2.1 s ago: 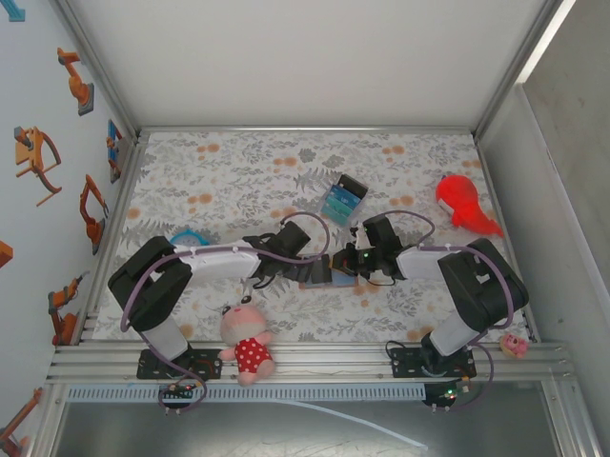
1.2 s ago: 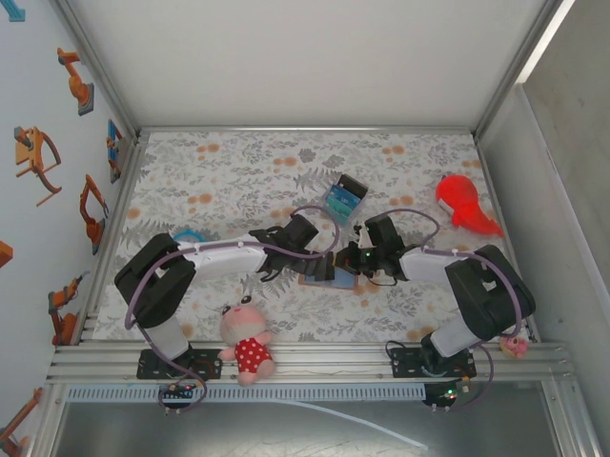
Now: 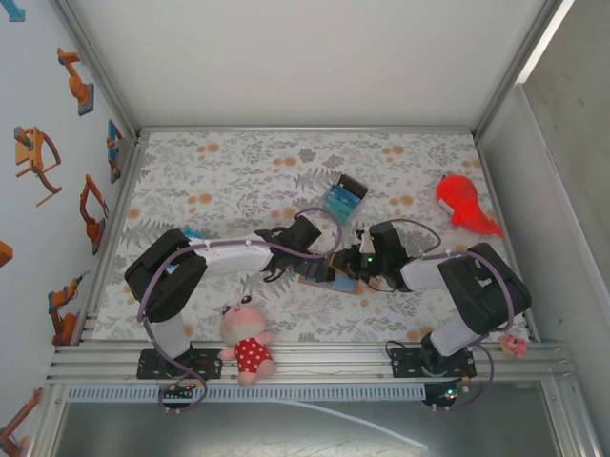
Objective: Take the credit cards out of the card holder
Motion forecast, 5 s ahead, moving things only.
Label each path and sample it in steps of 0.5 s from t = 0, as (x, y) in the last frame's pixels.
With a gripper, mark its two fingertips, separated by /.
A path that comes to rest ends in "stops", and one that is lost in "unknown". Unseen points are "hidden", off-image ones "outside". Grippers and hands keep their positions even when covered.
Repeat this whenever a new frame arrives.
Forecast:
pink card holder with blue sleeves: (330, 272) (330, 272) (325, 272) (319, 271) stops
black credit card: (326, 268) (326, 268) (334, 269) (344, 248) (356, 202) (354, 185) stops
robot's left gripper: (286, 250)/(314, 265) (284, 251)/(314, 264) (280, 255)/(310, 263) (273, 257)/(301, 262) (269, 264)/(298, 264) (262, 247)/(296, 247) (240, 233)/(275, 232) (224, 232)/(259, 228) (219, 232)/(254, 228) (215, 231)/(250, 225) (207, 232)/(243, 225)
robot's right gripper: (329, 263)/(332, 265) (331, 263)/(331, 263) (337, 265)/(337, 265) (345, 248)/(345, 248) (355, 199)/(355, 199) (353, 174)/(353, 174) (353, 174)/(353, 174) (350, 178)/(350, 178) (349, 182)/(349, 182) (348, 183)/(351, 181) (349, 183)/(354, 179)

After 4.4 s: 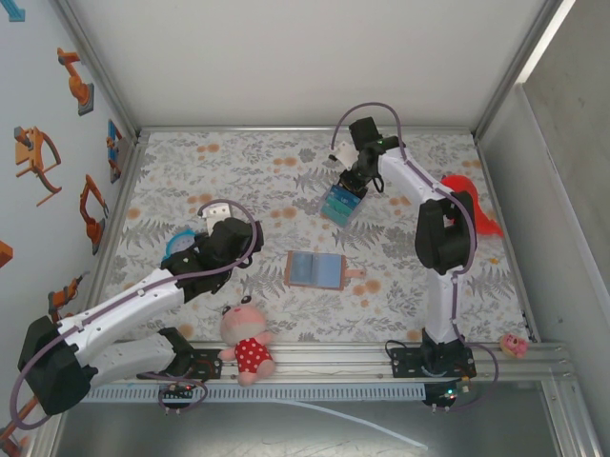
robot's left gripper: (215, 231)/(251, 225) (209, 231)/(245, 224) (195, 230)/(231, 219) (181, 231)/(216, 217) (175, 240)/(209, 222) (173, 244)/(207, 227) (173, 245)/(207, 228) (173, 245)/(207, 228) (183, 239)/(217, 224) (189, 234)/(224, 220) (197, 230)/(233, 219)
robot's right gripper: (349, 183)/(351, 181) (348, 183)/(352, 180) (355, 184)/(363, 182) (326, 237)/(338, 235) (298, 270)/(313, 266) (288, 273)/(307, 268) (288, 275)/(306, 271) (291, 275)/(304, 271) (302, 276)/(309, 273) (314, 269)/(325, 265) (329, 261)/(336, 260)

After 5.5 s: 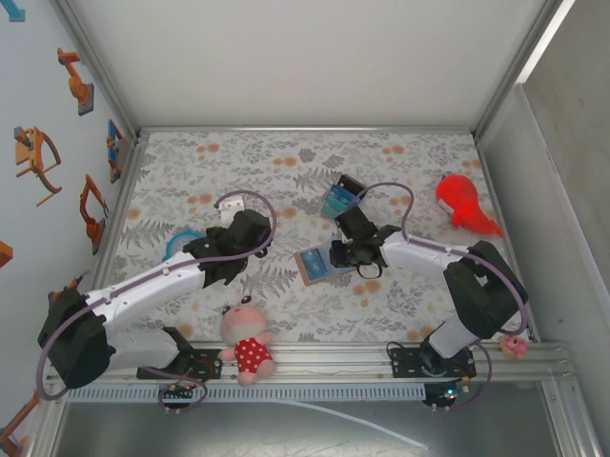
robot's left gripper: (224, 227)/(259, 222) (256, 231)/(290, 234) (263, 236)/(296, 241) (271, 245)/(303, 252) (268, 253)/(300, 261) (267, 256)/(298, 264) (265, 254)/(296, 263) stops
robot's right gripper: (334, 258)/(339, 258) (330, 266)/(330, 266) (335, 265)/(339, 266) (347, 259)/(356, 260) (337, 254)/(344, 255) (323, 259)/(327, 260) (320, 258)/(322, 258) (320, 261)/(322, 262) (318, 262)/(321, 263) stops

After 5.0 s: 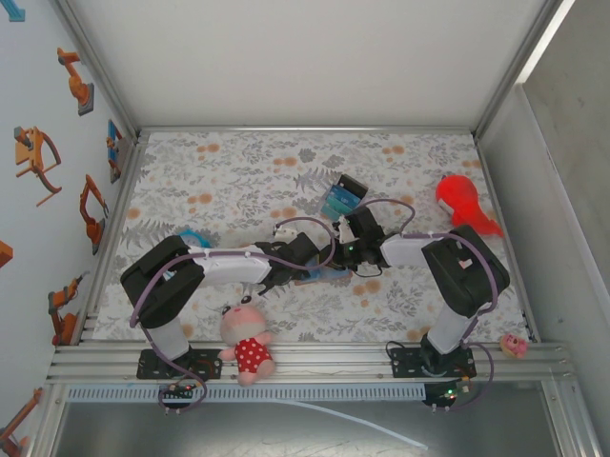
blue credit card: (311, 266) (314, 265) (317, 265) (318, 265) (318, 265) (320, 263) (320, 263) (320, 263) (321, 262) (328, 258) (341, 239)
robot's left gripper: (262, 253)/(293, 262) (262, 252)/(293, 261) (263, 253)/(294, 261) (264, 250)/(295, 259) (279, 240)/(309, 251) (278, 244)/(308, 256) (277, 246)/(307, 258) (277, 246)/(307, 258) (277, 247)/(307, 258) (276, 247)/(306, 257) (274, 241)/(304, 253)
robot's right gripper: (317, 262)/(317, 262) (319, 263)/(319, 263) (324, 263)/(324, 263) (327, 263)/(327, 263) (326, 262)/(326, 262) (328, 260)/(328, 260) (330, 259)/(330, 259) (322, 257)/(325, 259) (322, 258)/(322, 258) (333, 257)/(333, 257) (346, 238)/(346, 238)

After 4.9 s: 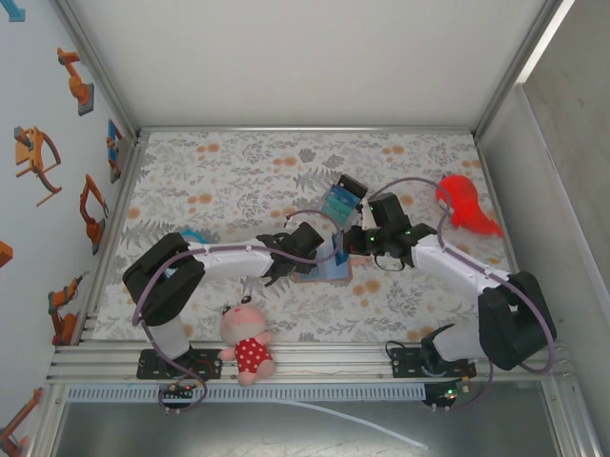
blue credit card: (339, 247) (349, 208) (343, 196) stops
robot's left gripper: (274, 244)/(304, 255) (260, 223)/(294, 231) (241, 224)/(276, 228) (238, 225)/(273, 228) (237, 225)/(272, 228) (239, 227)/(273, 230) (237, 227)/(272, 229) (217, 231)/(251, 223) (202, 242)/(234, 228) (197, 248)/(228, 233) (197, 250)/(228, 234)
robot's right gripper: (343, 243)/(343, 243) (351, 203)/(351, 203) (346, 190)/(346, 190) (345, 181)/(345, 181) (343, 190)/(343, 190) (343, 194)/(345, 192) (342, 191)/(348, 187) (337, 211)/(348, 206) (316, 246)/(331, 241) (295, 269)/(313, 262) (296, 272)/(314, 265)

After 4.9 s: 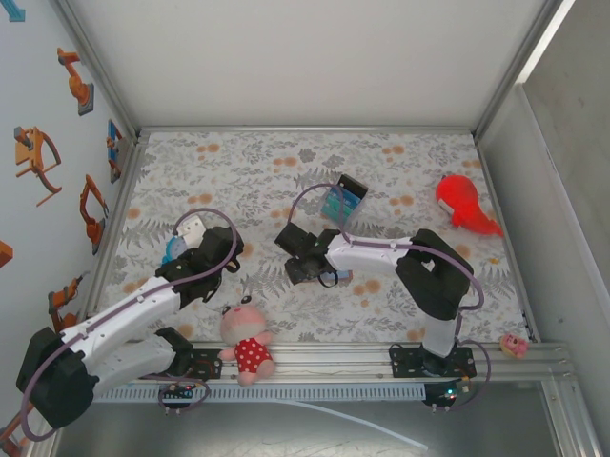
robot's left gripper: (196, 249)/(227, 233) (199, 251)/(231, 237) (200, 250)/(231, 235) (202, 248)/(234, 235) (212, 244)/(244, 233) (229, 238)/(262, 232) (250, 237)/(283, 236) (272, 250)/(303, 254) (274, 252)/(305, 258) (272, 252)/(304, 258) (268, 255)/(300, 259)
robot's right gripper: (296, 273)/(314, 265) (297, 273)/(314, 266) (301, 270)/(310, 266) (306, 269)/(309, 268) (306, 268)/(310, 267) (316, 265)/(322, 263) (318, 261)/(318, 261) (318, 262)/(318, 262) (319, 262)/(319, 262) (335, 260)/(340, 260) (351, 259)/(357, 260)

